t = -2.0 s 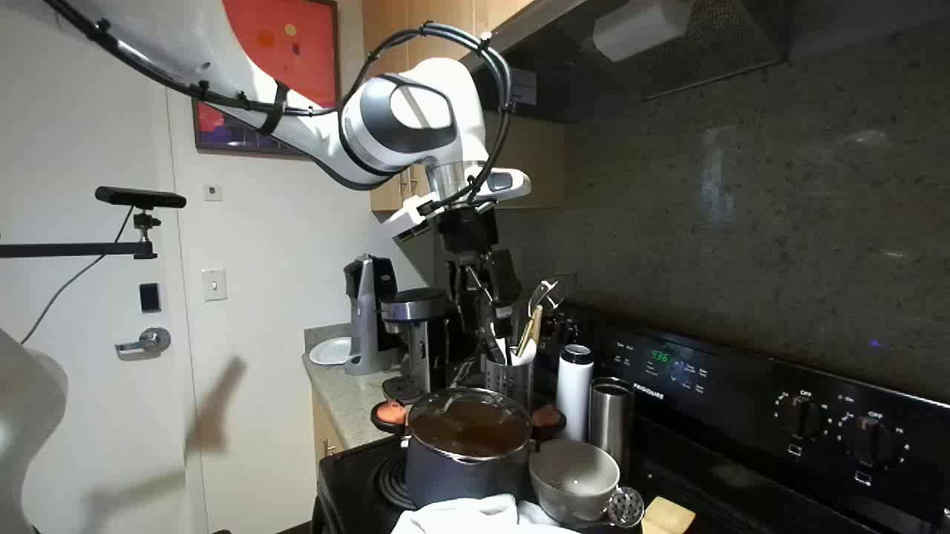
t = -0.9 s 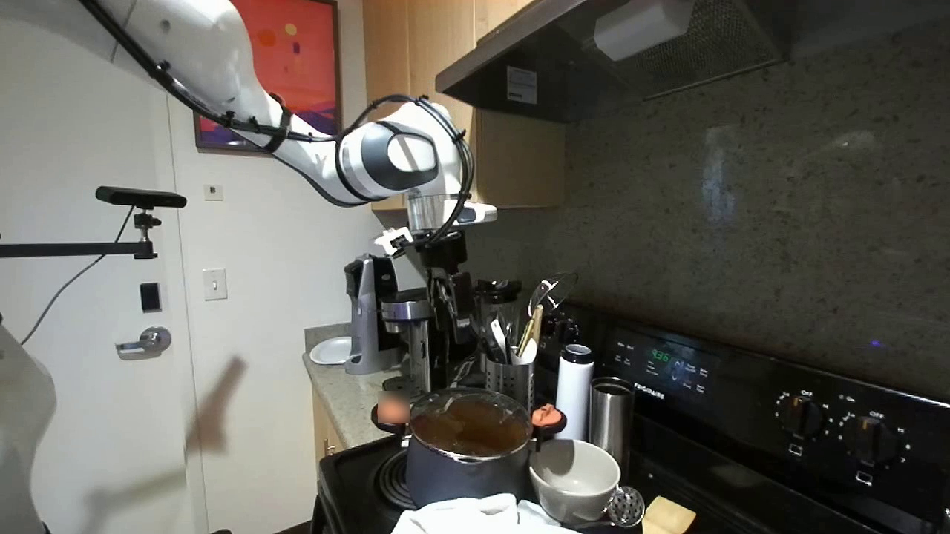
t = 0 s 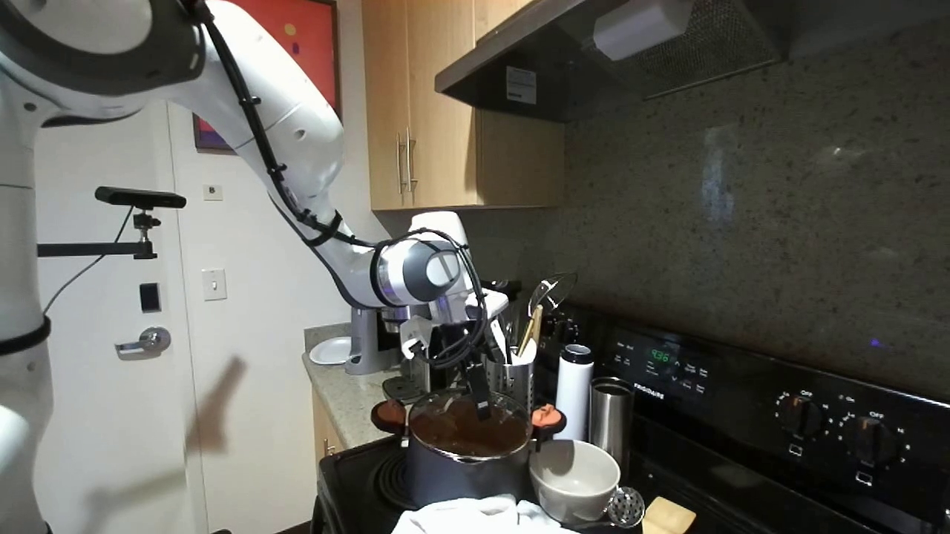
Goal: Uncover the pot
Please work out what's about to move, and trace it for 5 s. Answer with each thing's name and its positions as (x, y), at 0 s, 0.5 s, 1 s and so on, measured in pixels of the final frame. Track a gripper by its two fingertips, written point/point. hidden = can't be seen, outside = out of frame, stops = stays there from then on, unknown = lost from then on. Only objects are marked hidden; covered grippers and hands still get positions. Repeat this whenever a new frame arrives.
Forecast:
glass pot lid with metal rim: (469, 423) (469, 422) (466, 418) (469, 411) (479, 388) (514, 391) (563, 415) (612, 439) (633, 452) (646, 455) (660, 441)
gripper: (486, 415)/(475, 394) (485, 412)/(479, 400) (478, 397)/(477, 393) (479, 389)/(478, 386) (486, 361)/(485, 358) (506, 343)/(505, 341) (554, 349)/(554, 346) (616, 392)/(618, 387) (634, 407)/(637, 402) (642, 414)/(646, 409) (655, 396)/(657, 391)

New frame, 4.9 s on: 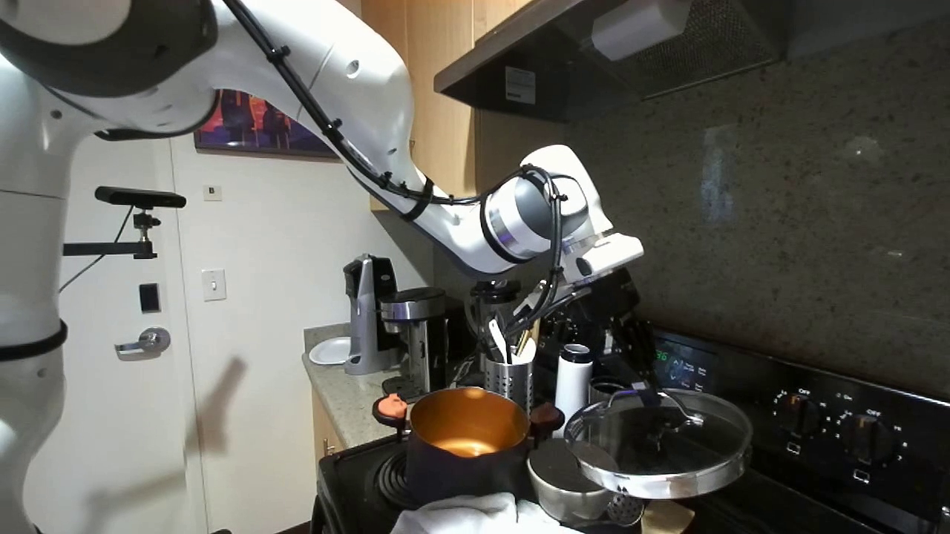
glass pot lid with metal rim: (658, 442) (674, 435) (681, 432) (680, 443) (691, 468) (710, 497) (718, 525) (709, 528) (701, 531) (695, 533) hidden
gripper: (654, 401)/(657, 396) (664, 382)/(665, 377) (677, 387)/(678, 383) (675, 393)/(676, 389) (683, 420)/(685, 415) (702, 459)/(705, 453) (722, 498)/(726, 493) outside outside outside outside

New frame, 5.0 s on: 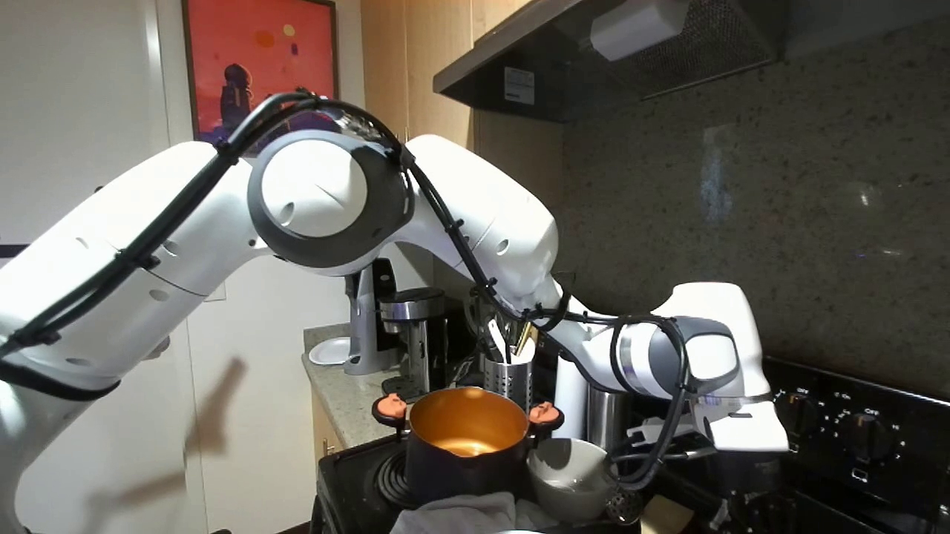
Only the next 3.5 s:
gripper: outside outside outside (768, 479)/(795, 449) (757, 404)/(749, 378) (728, 362)/(697, 342) (706, 364)/(673, 345) (686, 382)/(660, 363)

